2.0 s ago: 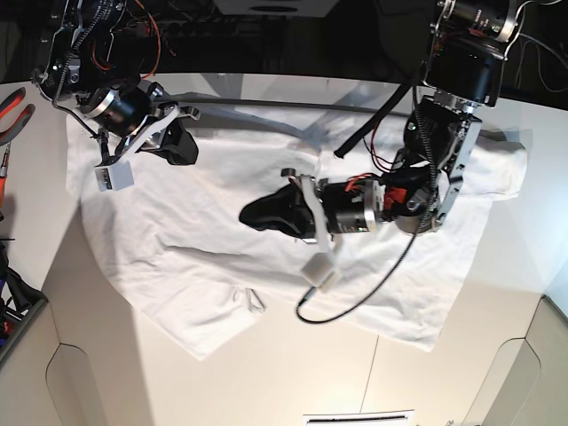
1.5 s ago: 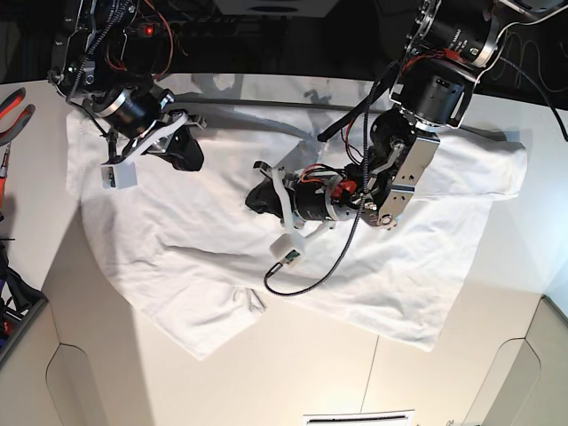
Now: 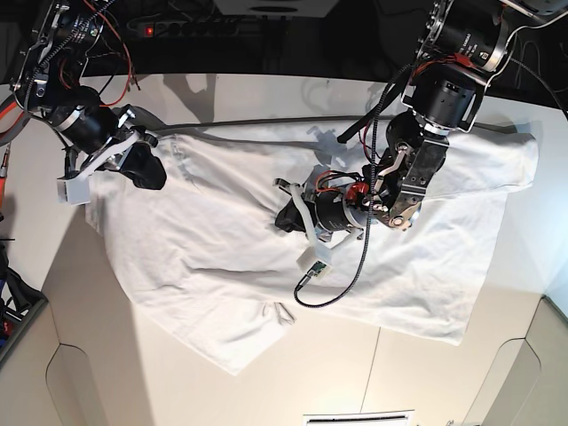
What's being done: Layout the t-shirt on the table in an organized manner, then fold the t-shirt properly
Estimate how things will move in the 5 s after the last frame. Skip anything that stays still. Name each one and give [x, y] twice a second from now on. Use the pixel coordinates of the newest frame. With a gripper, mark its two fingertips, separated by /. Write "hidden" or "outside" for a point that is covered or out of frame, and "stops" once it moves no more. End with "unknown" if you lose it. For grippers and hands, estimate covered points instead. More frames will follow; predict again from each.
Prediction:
white t-shirt: [301, 225] [301, 225] [301, 225] [301, 225] [299, 221] [297, 215] [295, 210] [292, 201] stops
robot's left gripper: [288, 213]/[287, 213] [283, 282]/[282, 281] [397, 245]/[396, 245] [475, 196]/[474, 196] [473, 159]/[473, 159] [468, 141]/[467, 141] [467, 136]/[466, 136] [481, 209]/[480, 208] [488, 215]/[473, 210] [489, 216]/[471, 210] [492, 219]/[474, 214]
robot's right gripper: [154, 183]/[154, 183] [150, 192]/[150, 192] [172, 180]/[172, 180] [155, 168]/[155, 168] [159, 155]/[158, 155] [148, 127]/[148, 127] [145, 127]/[145, 127] [132, 193]/[132, 193] [125, 286]/[96, 285] [124, 280]/[101, 274] [129, 267]/[119, 264]

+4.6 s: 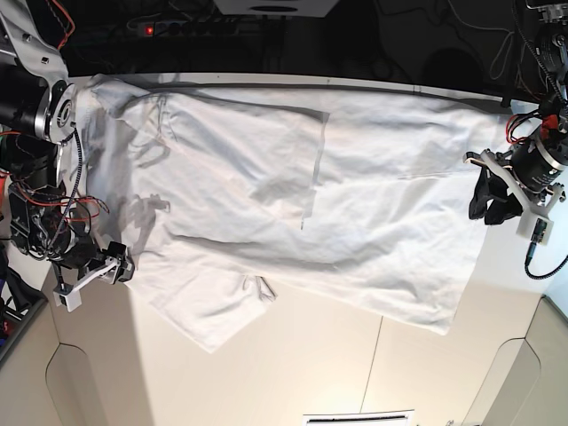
white t-shirt: [292, 201] [293, 200] [294, 200] [295, 200] [294, 200] [294, 200] [293, 200] [294, 200] [307, 204] [311, 202] [311, 192]
robot's left gripper: [489, 217]/[471, 211] [492, 221]/[474, 216] [502, 267]/[487, 269] [516, 298]/[502, 305] [485, 273]/[471, 280] [465, 282]/[451, 288] [465, 285]/[451, 291] [455, 285]/[450, 287] [483, 303]/[481, 304] [467, 291]/[465, 291] [498, 264]/[496, 264]
robot's right gripper: [126, 273]/[104, 266] [137, 269]/[127, 266] [141, 268]/[140, 268] [142, 268]/[141, 268] [142, 268]/[141, 268] [143, 264]/[141, 264] [143, 264]/[141, 263] [143, 266]/[142, 265] [137, 286]/[136, 285] [134, 260]/[133, 260] [131, 227]/[129, 227]

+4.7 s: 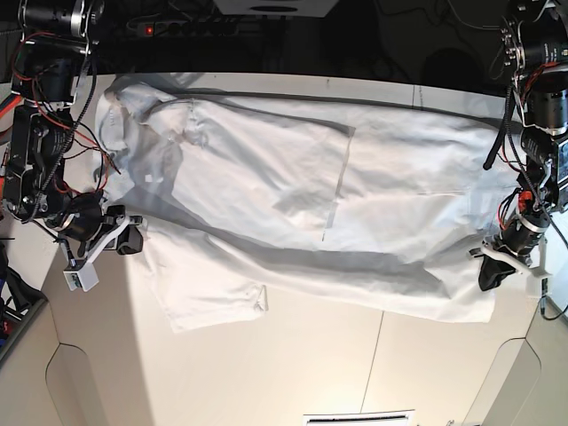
white t-shirt: [312, 201] [310, 185] [307, 181] [309, 176] [307, 165] stops
robot's left gripper: [485, 285]/[483, 286] [503, 256]/[501, 256] [502, 259]/[500, 259] [510, 240]/[508, 241] [508, 231]/[506, 231] [507, 226]/[505, 226] [507, 226]/[505, 227] [509, 232]/[504, 233] [511, 238]/[507, 238] [511, 238]/[507, 238] [517, 236]/[502, 238]
robot's right gripper: [133, 248]/[132, 248] [123, 218]/[121, 218] [127, 207]/[125, 207] [114, 205]/[113, 205] [108, 182]/[106, 183] [107, 170]/[105, 171] [107, 171]/[105, 171] [110, 171]/[100, 173] [107, 171]/[98, 172] [107, 171]/[97, 173] [87, 189]/[77, 191]

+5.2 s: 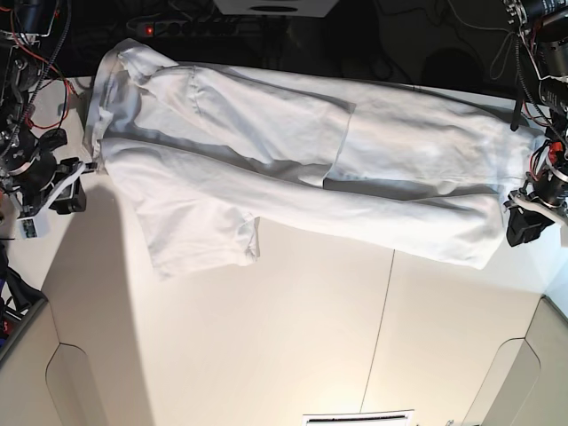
white t-shirt: [303, 162] [303, 162] [304, 162] [308, 160] [314, 158] [311, 155] [311, 154] [311, 154] [311, 154] [313, 154] [316, 154]
robot's left gripper: [528, 238]/[512, 241] [517, 240]/[501, 244] [517, 240]/[502, 244] [517, 240]/[502, 244] [516, 239]/[501, 243] [516, 239]/[501, 243] [516, 239]/[501, 243] [520, 245]/[505, 249] [510, 277]/[492, 276] [500, 230]/[490, 229] [503, 238]/[501, 237]
robot's right gripper: [79, 210]/[68, 212] [112, 272]/[90, 268] [186, 266]/[166, 258] [183, 267]/[182, 267] [229, 243]/[227, 244] [313, 157]/[311, 158] [320, 141]/[302, 152] [337, 166]/[319, 177] [354, 142]/[337, 156] [337, 114]/[321, 125] [336, 115]/[320, 126]

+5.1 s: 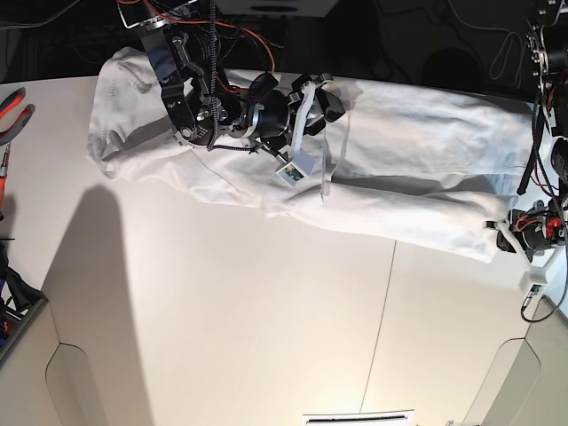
robot's left gripper: [501, 240]/[499, 240] [504, 214]/[502, 214] [525, 193]/[514, 189] [536, 203]/[523, 199] outside outside outside [554, 156]/[544, 168] [541, 158]/[531, 172] [525, 166]/[521, 182] [527, 158]/[519, 173]
robot's right gripper: [334, 116]/[317, 127] [333, 117]/[316, 128] [333, 118]/[316, 129] [345, 145]/[327, 158] [356, 152]/[337, 166] stops

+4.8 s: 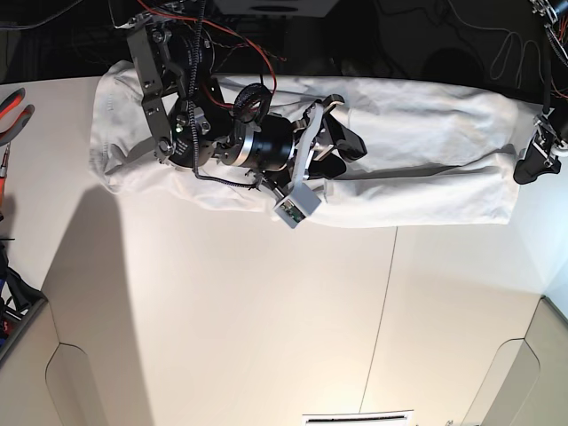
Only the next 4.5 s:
white t-shirt: [312, 148] [312, 149] [308, 150] [301, 149] [289, 150] [283, 151] [267, 151] [242, 150] [222, 148] [221, 146]
robot's left gripper: [526, 159]/[519, 174] [517, 158]/[510, 173] [515, 155]/[505, 168] [500, 155]/[487, 165] [486, 171]/[485, 172] [475, 205]/[473, 206] [409, 212]/[407, 212] [268, 185]/[265, 182] [238, 171]/[227, 161] [255, 196]/[235, 173]
robot's right gripper: [358, 155]/[340, 169] [358, 155]/[340, 169] [358, 155]/[340, 169] [358, 155]/[339, 169] [357, 163]/[339, 178] [281, 227]/[260, 234] [183, 245]/[167, 244] [153, 244]/[138, 243] stops

